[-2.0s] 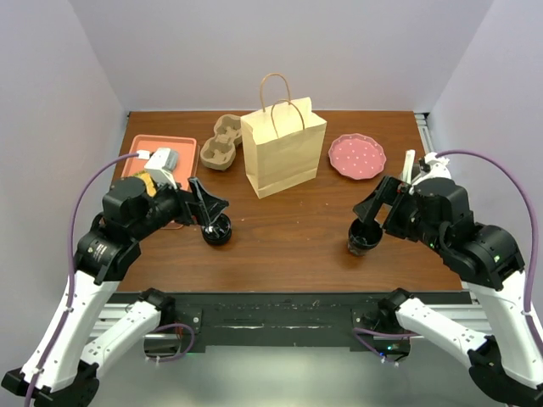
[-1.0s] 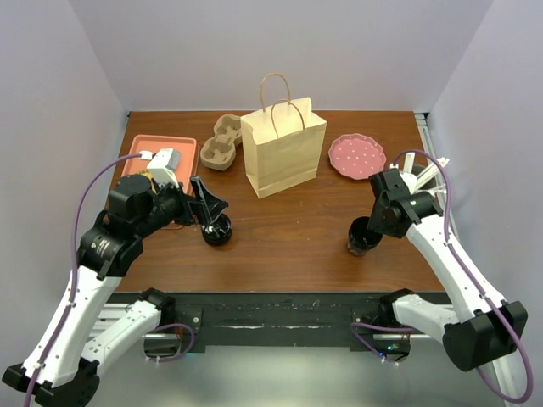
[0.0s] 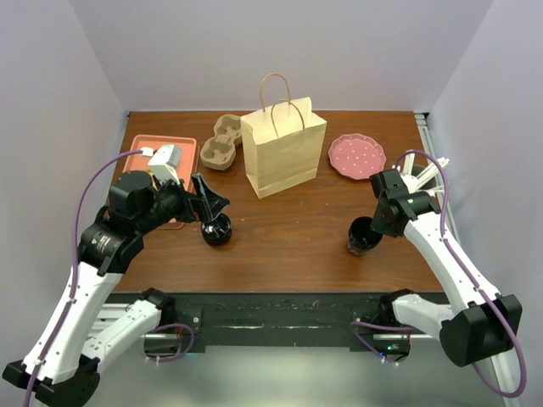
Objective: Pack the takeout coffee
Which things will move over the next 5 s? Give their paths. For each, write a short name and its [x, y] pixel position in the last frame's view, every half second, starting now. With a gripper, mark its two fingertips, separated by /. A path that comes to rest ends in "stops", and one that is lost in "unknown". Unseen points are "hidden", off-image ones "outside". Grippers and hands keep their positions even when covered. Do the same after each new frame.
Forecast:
translucent brown cup: [364, 235] [365, 231] [368, 229] [376, 228] [385, 226] [389, 226] [389, 226] [388, 225] [387, 219] [377, 205] [328, 205]
stack of dark cups: [363, 238] [363, 235] [367, 234] [377, 235] [385, 237] stops
robot's left gripper: [202, 198]/[227, 200] [203, 197]/[228, 199] [205, 197]/[230, 199] [203, 197]/[228, 200] [202, 198]/[227, 201] [202, 198]/[227, 201] [202, 198]/[227, 201] [200, 198]/[225, 201] [198, 199]/[223, 201] [197, 199]/[223, 201] [194, 224]/[221, 222]
robot's right gripper: [381, 230]/[385, 231] [384, 229]/[385, 230] [388, 227]/[388, 227] [393, 223]/[393, 223] [401, 216]/[401, 216] [406, 206]/[406, 206] [399, 211]/[413, 218] [399, 219]/[408, 224] [404, 218]/[404, 218] [402, 197]/[403, 197] [339, 207]/[339, 207]

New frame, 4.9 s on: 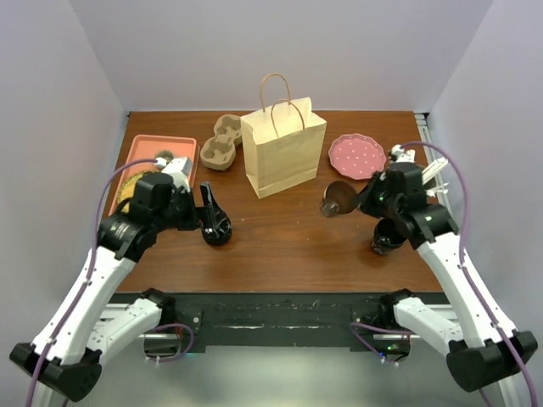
translucent brown cup: [339, 199] [302, 218] [292, 226] stops
black cup lid: [216, 227] [216, 227] [216, 227] [216, 227] [216, 227] [216, 226] [216, 225] [228, 221] [247, 240] [256, 248] [258, 251]
robot's left gripper: [197, 215]/[224, 214] [188, 223]/[215, 222] [197, 223]/[220, 223] [207, 223]/[226, 224] [217, 224]/[231, 225] [225, 226]/[230, 227] [228, 226]/[228, 226] [239, 222]/[239, 222] [260, 241]/[260, 241] [262, 251]/[262, 251] [264, 252]/[264, 252]
robot's right gripper: [353, 200]/[354, 200] [313, 217]/[313, 217] [303, 226]/[305, 226] [305, 224]/[317, 226] [322, 221]/[338, 224] [324, 223]/[341, 227] [322, 223]/[340, 226] [311, 207]/[328, 201] [290, 230]/[296, 205] [273, 260]/[269, 233] [264, 259]/[259, 243]

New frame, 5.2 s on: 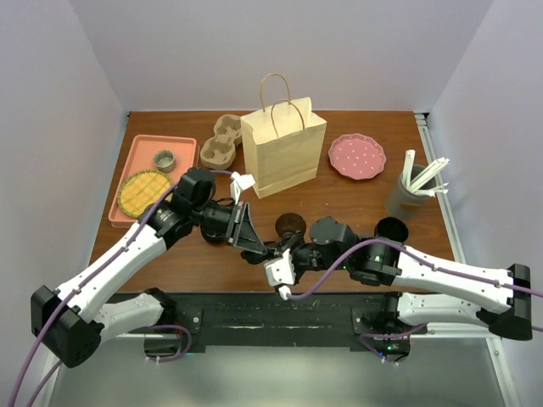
black cup lid: [259, 252] [265, 246] [293, 212] [280, 228] [281, 227] [283, 224] [287, 220] [290, 219] [292, 218] [292, 220] [292, 223]
robot's left gripper: [266, 250]/[266, 250] [252, 162]/[268, 165] [246, 199]/[258, 214] [262, 214]/[268, 229] [269, 222]/[272, 230] [272, 224]/[274, 227] [277, 221]/[279, 222] [281, 217]/[284, 217] [284, 218]/[287, 217] [283, 221]/[286, 220] [283, 224]/[287, 222]
robot's right gripper: [266, 254]/[265, 250] [273, 251]/[275, 245] [297, 218]/[301, 215] [287, 230]/[289, 228] [287, 231]/[289, 229] [290, 224]/[302, 220] [310, 206]/[332, 205] [309, 213]/[332, 212] [306, 219]/[329, 218] [304, 221]/[325, 220] [301, 222]/[322, 220]

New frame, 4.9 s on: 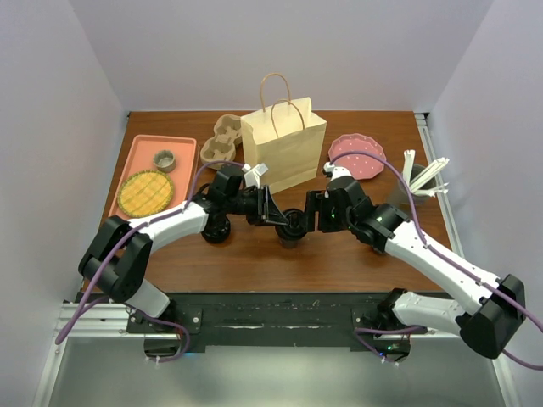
black cup lid: [292, 223] [292, 224] [314, 239] [336, 259] [336, 259] [336, 259] [327, 242] [302, 236] [284, 236] [281, 230] [277, 225]
robot's left gripper: [283, 223]/[287, 222] [282, 224]/[286, 223] [282, 221]/[286, 220] [279, 216]/[285, 216] [247, 198]/[268, 201] [229, 203]/[254, 207] [230, 197]/[252, 205] [243, 194]/[253, 213] [253, 194]/[259, 209] [262, 205]/[264, 215] [265, 211]/[267, 220]
robot's right gripper: [302, 222]/[322, 220] [301, 224]/[320, 223] [301, 225]/[318, 223] [318, 229]/[332, 230] [325, 250]/[338, 252] [320, 257]/[324, 258] [316, 245]/[316, 245] [288, 247]/[288, 247] [281, 237]/[281, 237] [280, 234]/[280, 234] [276, 224]/[276, 224]

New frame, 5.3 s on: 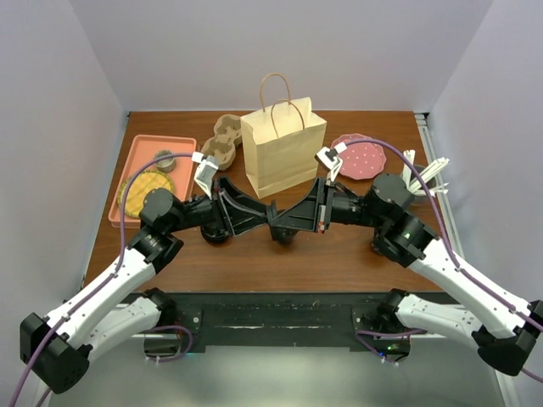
black cup lid: [274, 221] [274, 219] [277, 203] [286, 205] [291, 219] [288, 220] stops
robot's left gripper: [269, 208]/[270, 217] [271, 211]/[271, 211] [266, 191]/[266, 191] [282, 203]/[282, 203] [278, 214]/[278, 214] [278, 214]/[278, 214] [276, 216]/[276, 216] [275, 217]/[277, 218] [269, 206]/[281, 208] [257, 213]/[267, 213] [266, 215]/[273, 215]
robot's right gripper: [272, 221]/[272, 221] [271, 219]/[271, 219] [313, 199]/[331, 204] [335, 208]/[364, 213] [340, 208]/[370, 210] [337, 206]/[369, 207] [337, 205]/[369, 206] [337, 205]/[369, 206] [326, 207]/[356, 209] [293, 218]/[320, 218] [294, 218]/[314, 219]

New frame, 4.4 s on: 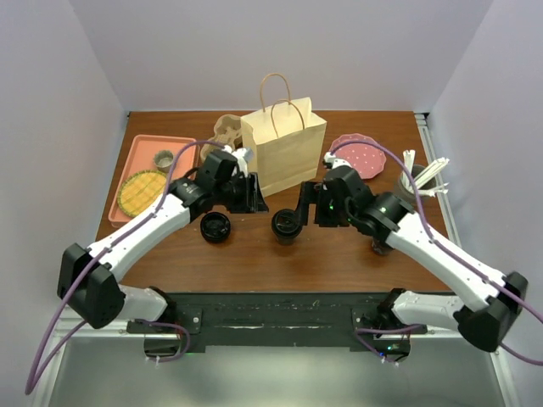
robot's left gripper: [256, 209]/[267, 209] [266, 214]/[274, 214] [266, 218]/[272, 218] [264, 222]/[271, 222] [264, 222]/[271, 222] [263, 213]/[273, 213] [272, 220]/[282, 221] [274, 220]/[281, 220] stops
robot's right gripper: [295, 216]/[322, 217] [294, 217]/[315, 219] [289, 221]/[308, 222] [290, 223]/[299, 223] [289, 223]/[297, 223] [293, 230]/[300, 232] [293, 225]/[299, 229] [292, 223]/[303, 228] [298, 212]/[311, 216] [297, 215]/[305, 218] [301, 217]/[305, 219]

